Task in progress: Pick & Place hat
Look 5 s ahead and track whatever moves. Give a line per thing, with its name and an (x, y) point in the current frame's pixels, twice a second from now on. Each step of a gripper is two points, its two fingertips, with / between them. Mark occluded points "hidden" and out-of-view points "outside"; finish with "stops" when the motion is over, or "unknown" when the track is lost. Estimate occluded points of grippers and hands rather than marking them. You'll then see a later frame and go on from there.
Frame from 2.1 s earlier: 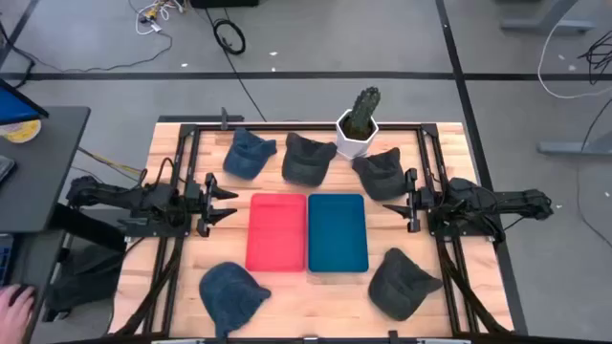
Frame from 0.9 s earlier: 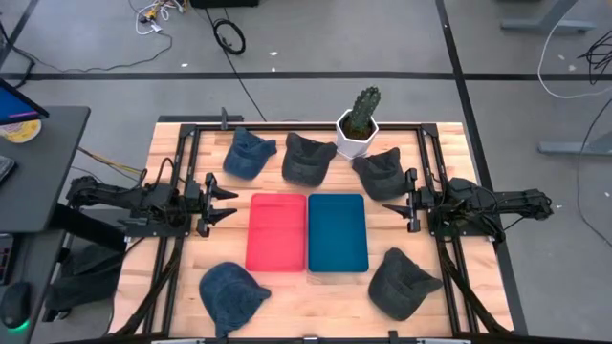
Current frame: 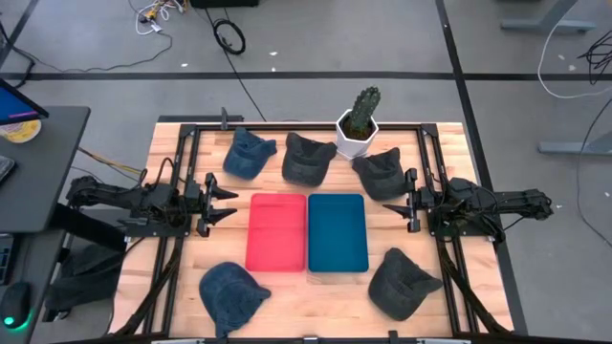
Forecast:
robot's right gripper: (383, 205)/(382, 194) (383, 205)/(382, 194) (383, 205)/(382, 194) (383, 205)/(382, 194) (383, 205)/(382, 194) (399, 194)/(397, 182) (495, 172)/(488, 159) (573, 150)/(564, 133) outside outside outside/(603, 98)

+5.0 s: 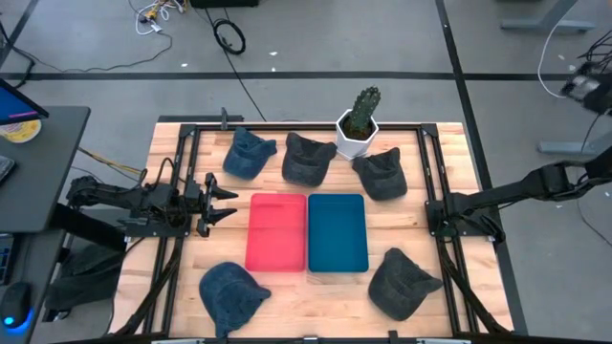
robot's right gripper: outside/(603, 98) (532, 152)/(513, 148) (493, 163)/(483, 161) (440, 189)/(438, 185) (413, 238)/(412, 233) (415, 293)/(416, 283) (420, 299)/(424, 289) (416, 310)/(416, 300) (410, 312)/(409, 302) (409, 295)/(413, 284) (408, 289)/(412, 279)

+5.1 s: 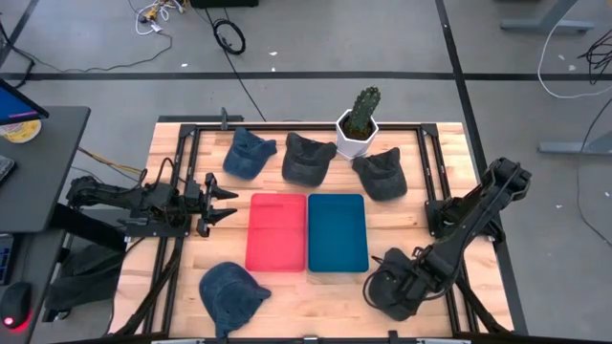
black baseball cap: (402, 284) (403, 284) (409, 286) (384, 261) (359, 237) (344, 237) (336, 239) stops
robot's right gripper: (406, 292)/(410, 281) (405, 291)/(407, 283) (416, 290)/(416, 290) (412, 265)/(412, 265) (373, 241)/(373, 241) (347, 238)/(347, 238) (347, 240)/(347, 240) (350, 239)/(350, 238) (351, 240)/(350, 234) (366, 237)/(364, 224) (369, 206)/(369, 194)

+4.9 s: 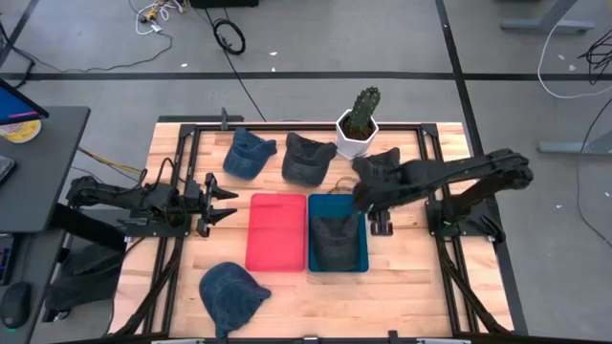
black baseball cap: (381, 175) (381, 175) (381, 175) (382, 174) (388, 172) (393, 169) (393, 176) (382, 198) (369, 220) (357, 231) (349, 229)
robot's right gripper: (367, 212)/(367, 200) (377, 186)/(378, 172) (378, 173)/(379, 161) (385, 177)/(387, 167) (385, 179)/(387, 171) (396, 178)/(396, 178) (399, 172)/(399, 172) (393, 197)/(393, 197) (377, 222)/(377, 222) (367, 232)/(367, 232) (357, 229)/(357, 229)

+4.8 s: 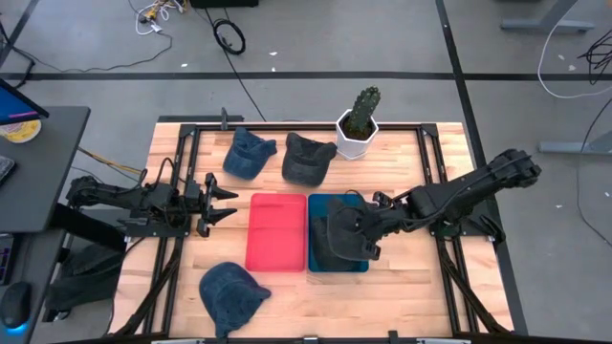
black baseball cap: (351, 229) (346, 229) (339, 232) stops
robot's right gripper: (359, 230)/(359, 230) (353, 229)/(353, 229) (347, 231)/(347, 231) (343, 230)/(343, 230) (340, 228)/(340, 228) (341, 234)/(342, 232) (343, 241)/(344, 231) (328, 223)/(329, 210) (313, 176)/(316, 165) (307, 162)/(311, 152) (306, 166)/(310, 157)

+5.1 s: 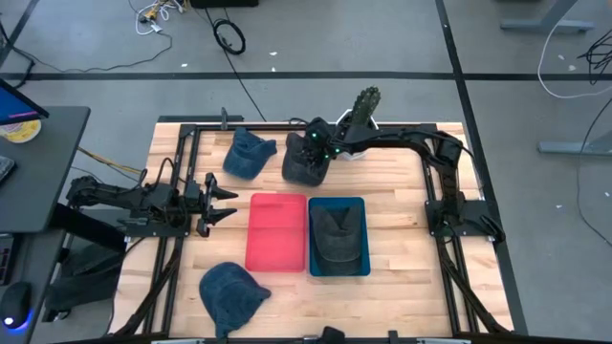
black baseball cap: (308, 160) (308, 160) (306, 154) (304, 148) (313, 176) (324, 211) (334, 240) stops
robot's right gripper: (307, 165)/(310, 156) (310, 163)/(312, 157) (311, 165)/(311, 164) (308, 154)/(308, 154) (321, 167)/(321, 167) (336, 213)/(336, 213) (345, 242)/(345, 242) (347, 249)/(347, 249) (347, 248)/(347, 247) (347, 250)/(347, 245) (331, 243)/(329, 232)

